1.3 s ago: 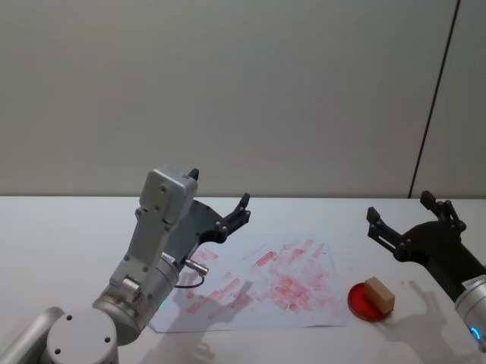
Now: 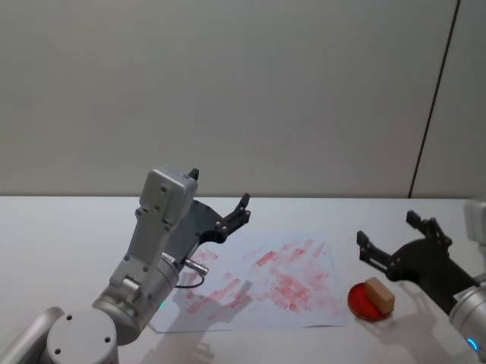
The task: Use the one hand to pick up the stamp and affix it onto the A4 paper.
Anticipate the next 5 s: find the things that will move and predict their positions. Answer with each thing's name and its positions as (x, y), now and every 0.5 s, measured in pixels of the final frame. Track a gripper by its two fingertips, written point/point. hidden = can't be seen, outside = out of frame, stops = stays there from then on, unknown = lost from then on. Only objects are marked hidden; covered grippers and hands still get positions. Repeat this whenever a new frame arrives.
wooden stamp block: (379, 295) (379, 295) (379, 295) (379, 295) (378, 292) (366, 286) (340, 283) (324, 287) (321, 300) (320, 304) (324, 291)
robot's right gripper: (362, 237)/(408, 217) (360, 270)/(402, 248) (359, 291)/(399, 268) (363, 297)/(388, 282) (371, 294)/(380, 289) (363, 280)/(371, 275) (330, 274)/(339, 267) (313, 291)/(321, 284) (313, 303)/(321, 297) (313, 309)/(321, 303) (316, 302)/(323, 295)

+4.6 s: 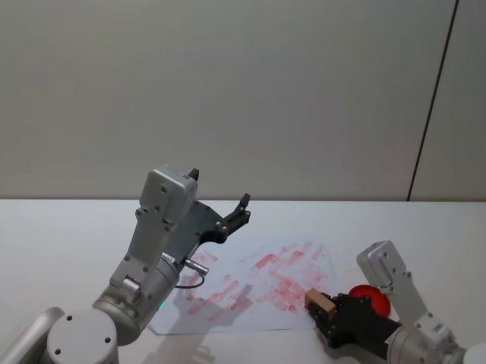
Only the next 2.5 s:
wooden stamp block: (320, 305) (325, 287) (347, 273) (361, 273) (369, 284) (377, 295)
robot's right gripper: (313, 310)/(321, 303) (318, 289)/(327, 282) (341, 265)/(349, 259) (359, 279)/(368, 273) (370, 291)/(379, 285) (365, 297)/(385, 284)

